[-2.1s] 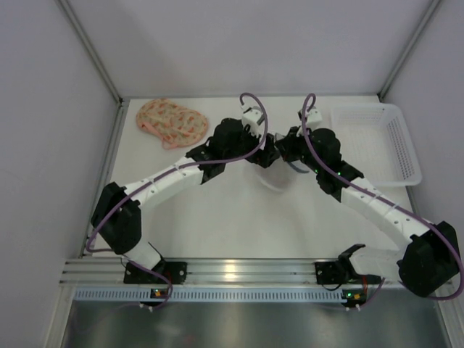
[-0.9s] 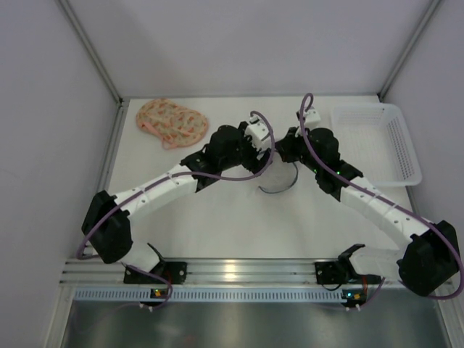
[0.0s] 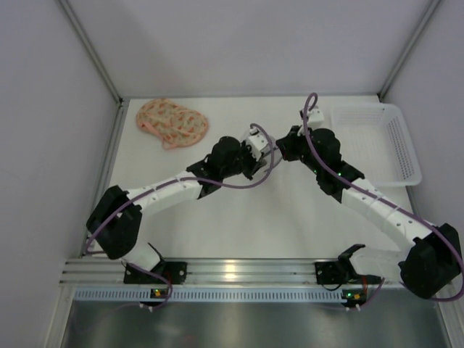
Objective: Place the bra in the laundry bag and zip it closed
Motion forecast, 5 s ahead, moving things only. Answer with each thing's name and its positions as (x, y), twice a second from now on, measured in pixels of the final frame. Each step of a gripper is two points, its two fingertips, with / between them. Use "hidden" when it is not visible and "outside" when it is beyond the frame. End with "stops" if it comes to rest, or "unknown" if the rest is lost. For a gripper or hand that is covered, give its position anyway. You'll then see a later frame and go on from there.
white mesh laundry bag: (260, 151) (266, 169) (275, 163) (265, 165) (269, 167) (276, 166) (267, 162) (257, 167) (248, 176) (246, 177) (244, 179)
robot's left gripper: (266, 161)/(266, 162) (243, 169)/(255, 181) (265, 147)/(277, 164) (259, 140)/(270, 157) (263, 133)/(272, 153) (278, 150)/(279, 150) (264, 155)/(264, 155) (244, 172)/(246, 175) (246, 166)/(246, 166) (248, 166)/(248, 166) (249, 169)/(249, 169)
robot's right gripper: (278, 140)/(278, 140) (282, 139)/(282, 139) (280, 140)/(280, 140) (278, 140)/(278, 140) (275, 140)/(275, 140) (277, 143)/(277, 143) (282, 141)/(282, 141) (288, 137)/(288, 137) (274, 153)/(278, 152) (263, 166)/(270, 163) (261, 168)/(266, 166)

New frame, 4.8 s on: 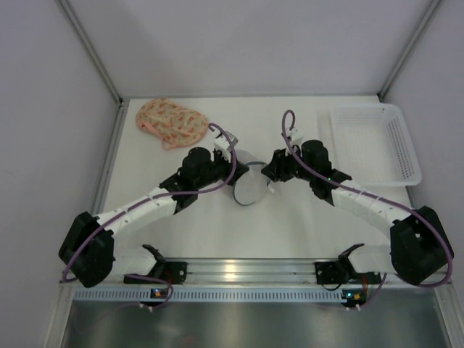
white mesh laundry bag: (245, 178) (242, 179) (247, 176) (251, 174) (255, 173) (258, 173) (261, 169) (262, 168) (264, 165) (265, 160) (265, 159)
robot's left gripper: (248, 167)/(248, 167) (250, 169)/(250, 169) (248, 169)/(248, 169) (246, 167)/(246, 168) (233, 161)/(250, 172) (241, 147)/(260, 160) (225, 166)/(245, 163) (241, 179)/(248, 176) (244, 156)/(244, 156) (224, 162)/(243, 160) (256, 179)/(271, 184)
robot's right gripper: (262, 170)/(268, 168) (261, 166)/(262, 166) (264, 163)/(264, 163) (263, 162)/(263, 162) (262, 161)/(262, 161) (266, 155)/(266, 155) (278, 154)/(278, 154) (279, 154)/(279, 154) (280, 151)/(280, 151) (279, 158)/(279, 158) (278, 159)/(278, 159)

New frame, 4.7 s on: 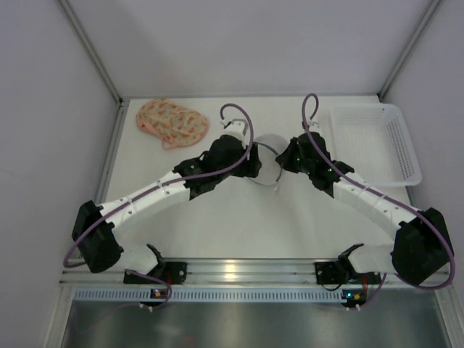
white mesh laundry bag: (265, 159) (264, 159) (263, 159) (261, 165) (256, 187) (255, 193) (249, 186) (253, 187) stops
robot's left gripper: (242, 161)/(261, 164) (260, 186)/(275, 191) (267, 190)/(280, 195) (270, 185)/(270, 185) (257, 169)/(257, 169) (256, 181)/(257, 181) (247, 170)/(248, 170) (252, 172)/(252, 172) (251, 171)/(251, 171) (254, 163)/(264, 167) (258, 167)/(263, 168)
robot's right gripper: (278, 158)/(278, 158) (277, 158)/(277, 158) (277, 158)/(277, 158) (278, 157)/(278, 157) (274, 148)/(274, 148) (278, 154)/(278, 154) (275, 184)/(283, 182) (271, 178)/(278, 176) (275, 180)/(277, 179) (272, 167)/(272, 167) (272, 167)/(272, 167)

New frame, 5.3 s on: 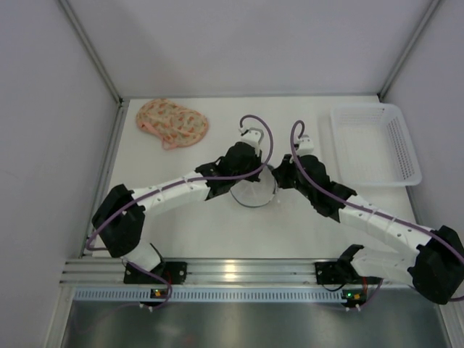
white mesh laundry bag: (254, 185) (251, 182) (248, 184) (245, 187) (245, 191) stops
robot's left gripper: (261, 168)/(261, 168) (260, 164)/(260, 164) (257, 167)/(257, 167) (253, 170)/(253, 170) (257, 179)/(257, 179) stops
robot's right gripper: (273, 171)/(273, 171) (276, 171)/(276, 171) (270, 176)/(281, 174) (272, 168)/(285, 170) (265, 164)/(275, 166) (268, 173)/(276, 177) (263, 172)/(269, 177) (262, 169)/(265, 173) (262, 171)/(266, 175) (266, 171)/(266, 171) (261, 170)/(263, 171)

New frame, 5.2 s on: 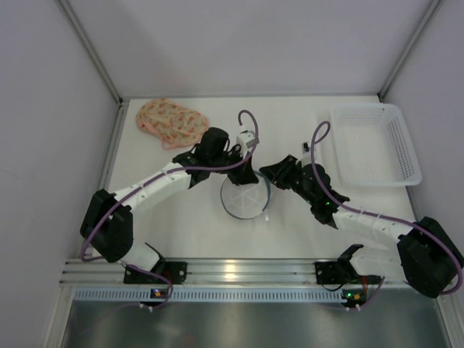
white mesh laundry bag: (246, 194) (246, 191) (246, 177) (249, 179) (248, 180) (246, 182) (248, 189) (252, 193) (252, 193) (256, 192) (256, 187)
robot's left gripper: (258, 181)/(258, 181) (257, 179)/(257, 179) (256, 166)/(256, 166) (242, 145)/(254, 154) (256, 146)/(261, 161) (260, 149)/(263, 165) (256, 149)/(259, 166) (257, 148)/(260, 168) (257, 158)/(260, 176) (259, 171)/(259, 171) (247, 163)/(247, 163)
robot's right gripper: (261, 169)/(263, 169) (263, 168)/(263, 168) (270, 162)/(270, 162) (269, 165)/(269, 165) (264, 162)/(264, 162) (263, 164)/(263, 164) (264, 164)/(264, 164) (263, 163)/(263, 163) (263, 163)/(263, 163) (266, 162)/(266, 162) (281, 156)/(281, 156)

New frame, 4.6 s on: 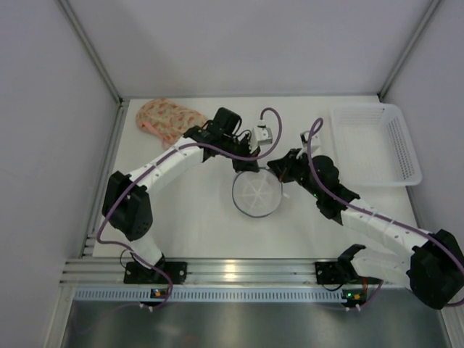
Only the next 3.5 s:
white mesh laundry bag: (257, 191) (256, 185) (238, 177) (196, 166) (154, 155) (144, 141) (149, 145) (153, 154)
robot's left gripper: (258, 170)/(258, 170) (247, 166)/(247, 166) (234, 158)/(234, 158) (210, 139)/(210, 139) (137, 128)/(137, 128) (128, 136)/(128, 136) (133, 142)/(133, 142) (90, 135)/(106, 113)
robot's right gripper: (269, 162)/(269, 162) (284, 156)/(284, 156) (281, 157)/(281, 157) (269, 109)/(293, 109) (277, 118)/(301, 120) (278, 123)/(301, 125) (279, 124)/(302, 126) (286, 125)/(310, 126)

